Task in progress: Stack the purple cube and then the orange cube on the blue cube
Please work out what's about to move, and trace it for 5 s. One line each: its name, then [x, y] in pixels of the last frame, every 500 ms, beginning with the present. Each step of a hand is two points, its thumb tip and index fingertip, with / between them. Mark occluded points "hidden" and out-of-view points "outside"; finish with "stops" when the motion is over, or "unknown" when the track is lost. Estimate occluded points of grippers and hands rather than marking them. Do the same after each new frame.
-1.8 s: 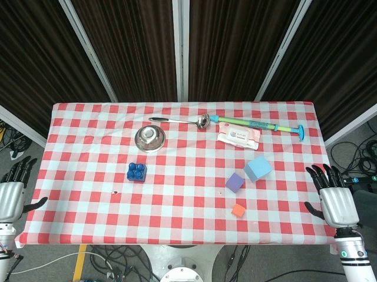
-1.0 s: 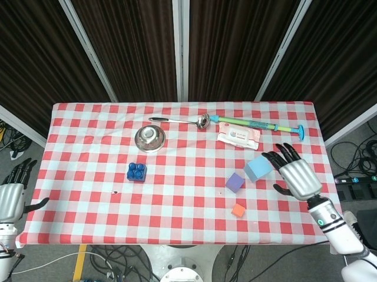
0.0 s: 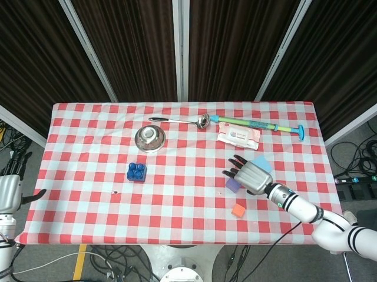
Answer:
purple cube: [235, 183] [235, 183] [235, 179] [244, 169] [258, 159] [263, 162] stops
left robot hand: [46, 190]/[32, 152] [41, 189]/[26, 152] [40, 189]/[24, 153] [40, 189]/[24, 153] [41, 189]/[26, 152] [41, 190]/[27, 153] [42, 190]/[27, 153] [42, 190]/[28, 153] [42, 190]/[27, 153] [41, 189]/[25, 152] [40, 189]/[24, 152]
right robot hand: [247, 191]/[223, 172] [244, 190]/[220, 172] [242, 185]/[219, 166] [249, 175]/[228, 153] [264, 166]/[245, 141] [268, 168]/[250, 143] [269, 170]/[252, 144] [268, 171]/[250, 146] [266, 173]/[246, 145] [257, 190]/[231, 164] [249, 211]/[218, 190]

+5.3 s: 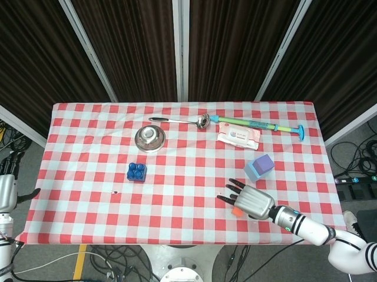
orange cube: [238, 210] [238, 210] [238, 210] [238, 210] [238, 210] [238, 210] [235, 193] [240, 164] [260, 155] [270, 158] [269, 159]
right robot hand: [249, 216]/[217, 196] [246, 217]/[216, 198] [244, 216]/[215, 199] [242, 216]/[214, 201] [242, 216]/[215, 200] [241, 214]/[217, 199] [239, 197]/[215, 180] [244, 170]/[221, 148] [263, 161]/[243, 137] [272, 164]/[254, 140] [271, 165]/[254, 141]

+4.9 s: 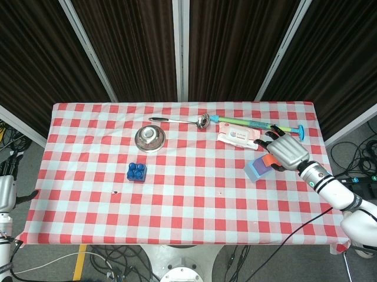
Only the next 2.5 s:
right robot hand: [272, 165]/[254, 141] [271, 165]/[254, 141] [269, 166]/[253, 142] [270, 167]/[252, 143] [273, 169]/[252, 138] [274, 167]/[252, 133]

